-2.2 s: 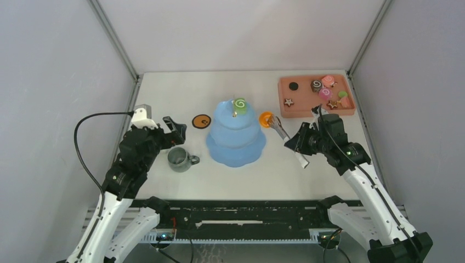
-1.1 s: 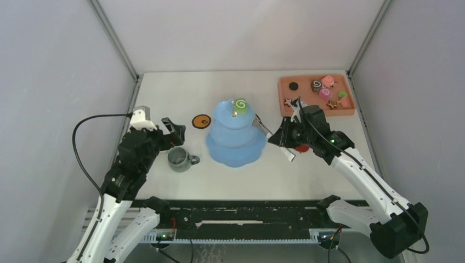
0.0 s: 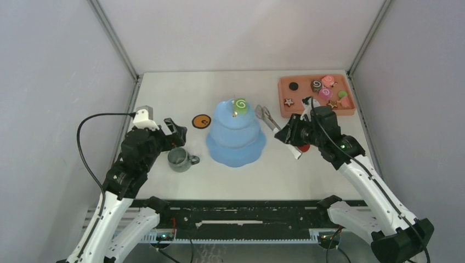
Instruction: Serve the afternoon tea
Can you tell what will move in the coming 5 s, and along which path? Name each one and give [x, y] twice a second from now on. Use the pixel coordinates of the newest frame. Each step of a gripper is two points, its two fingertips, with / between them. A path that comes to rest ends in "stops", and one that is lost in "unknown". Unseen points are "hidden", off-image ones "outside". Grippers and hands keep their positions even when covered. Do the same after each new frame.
metal tongs: [278, 131] [313, 112] [301, 114] [300, 112] [297, 110] [297, 109] [302, 107] [310, 106] [306, 116] [293, 135] [272, 145]
white-edged star cookie: [288, 102] [288, 102] [288, 102] [288, 102] [288, 102] [289, 101] [294, 98] [303, 91] [295, 99] [271, 114] [247, 129]
robot's right gripper: [277, 135]/[282, 136] [310, 116]/[313, 117] [299, 118]/[304, 118] [297, 116]/[305, 116] [296, 115]/[304, 114] [297, 113]/[304, 112] [300, 112]/[306, 112] [310, 107]/[316, 107] [303, 120]/[309, 120] [291, 142]/[297, 140] [270, 157]/[276, 154]

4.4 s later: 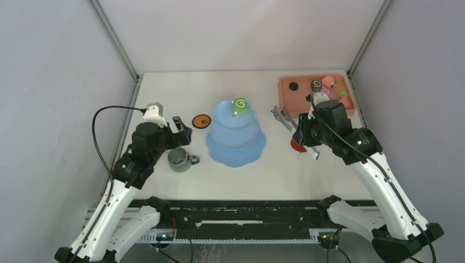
metal tongs: [296, 133] [276, 143] [255, 153] [248, 150] [243, 148] [249, 150] [276, 157] [312, 131] [339, 109] [345, 102] [343, 101]
white-edged star cookie: [275, 111] [252, 126] [228, 141] [223, 136] stops
robot's left gripper: [170, 133]/[190, 129] [168, 134]/[189, 131] [169, 135]/[190, 131] [168, 135]/[189, 131] [168, 135]/[189, 131] [165, 136]/[186, 132] [164, 132]/[186, 128] [167, 128]/[188, 124] [166, 125]/[188, 122] [163, 122]/[186, 119] [162, 122]/[185, 119]
robot's right gripper: [295, 137]/[302, 136] [274, 156]/[280, 153] [258, 159]/[263, 156] [247, 153]/[253, 150] [243, 153]/[251, 149] [247, 154]/[255, 150] [275, 167]/[278, 165] [317, 136]/[321, 137] [339, 116]/[342, 118] [345, 102]/[349, 104] [341, 105]/[347, 108]

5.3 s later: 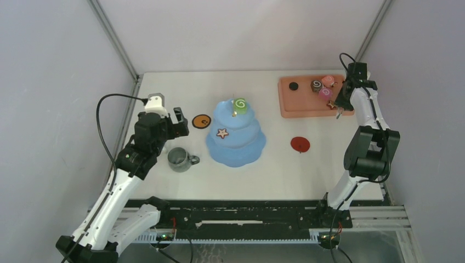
metal tongs: [341, 102] [341, 102] [342, 103] [343, 104] [343, 104] [341, 104] [341, 104] [342, 101] [329, 106] [300, 124] [285, 148]
salmon-pink cake slice: hidden hidden [340, 99] [340, 98] [339, 97] [338, 96] [338, 93] [340, 86] [323, 86] [281, 100] [260, 131]
robot's right gripper: [341, 107]/[346, 109] [340, 103]/[344, 105] [340, 104]/[344, 106] [342, 110]/[349, 114] [340, 105]/[347, 111] [338, 106]/[345, 112] [341, 109]/[341, 109] [344, 103]/[344, 103] [327, 111]/[327, 111] [301, 128]/[301, 128] [286, 155]/[286, 155]

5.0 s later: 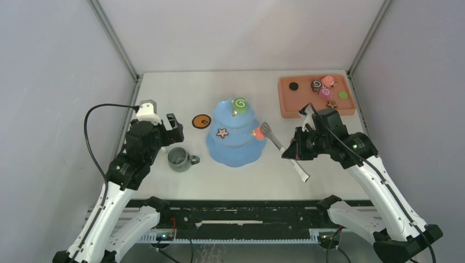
metal tongs: [284, 150] [277, 149] [270, 148] [272, 145] [290, 137] [309, 126] [321, 112] [333, 98] stops
salmon-pink cake slice: [258, 134] [250, 133] [242, 134] [237, 135] stops
robot's right gripper: [285, 156]/[285, 156] [278, 155]/[278, 155] [265, 152]/[268, 152] [267, 149]/[274, 149] [280, 144]/[285, 145] [320, 127]/[325, 130] [331, 116]/[337, 120] [331, 98]/[338, 103] [329, 103]/[336, 106] [327, 107]/[335, 109] [327, 107]/[335, 109]

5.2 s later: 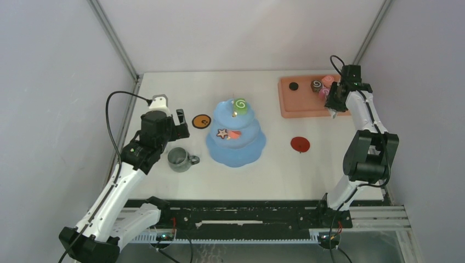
metal tongs: [331, 101] [331, 102] [326, 102] [322, 102] [319, 105] [317, 106] [316, 105] [318, 104] [323, 104] [312, 114] [288, 134]
robot's right gripper: [327, 108]/[333, 109] [326, 109]/[331, 110] [324, 109]/[329, 110] [319, 106]/[323, 107] [313, 113]/[317, 114] [311, 112]/[318, 114] [311, 110]/[318, 112] [314, 109]/[319, 110] [320, 110]/[324, 111] [311, 114]/[315, 115] [287, 141]/[291, 140]

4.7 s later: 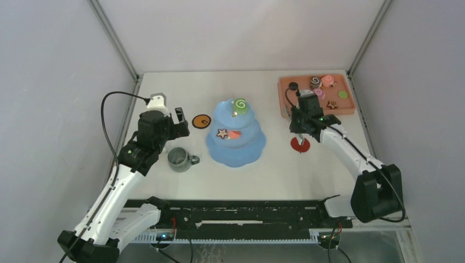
metal tongs: [295, 125] [281, 143] [275, 147] [276, 148] [286, 122] [307, 105] [318, 107] [322, 107] [319, 107] [320, 105] [315, 107]
pink swirl roll cake: [318, 94] [318, 94] [318, 94] [318, 94] [318, 94] hidden [318, 94] [318, 94] [317, 92] [317, 88] [311, 83]
robot's right gripper: [293, 127]/[296, 127] [278, 147]/[282, 147] [270, 151]/[284, 152] [270, 151]/[281, 152] [278, 141]/[278, 141] [319, 119]/[319, 119] [320, 110]/[325, 112] [317, 113]/[323, 115] [316, 113]/[320, 114] [318, 112]/[318, 112] [315, 113]/[315, 113]

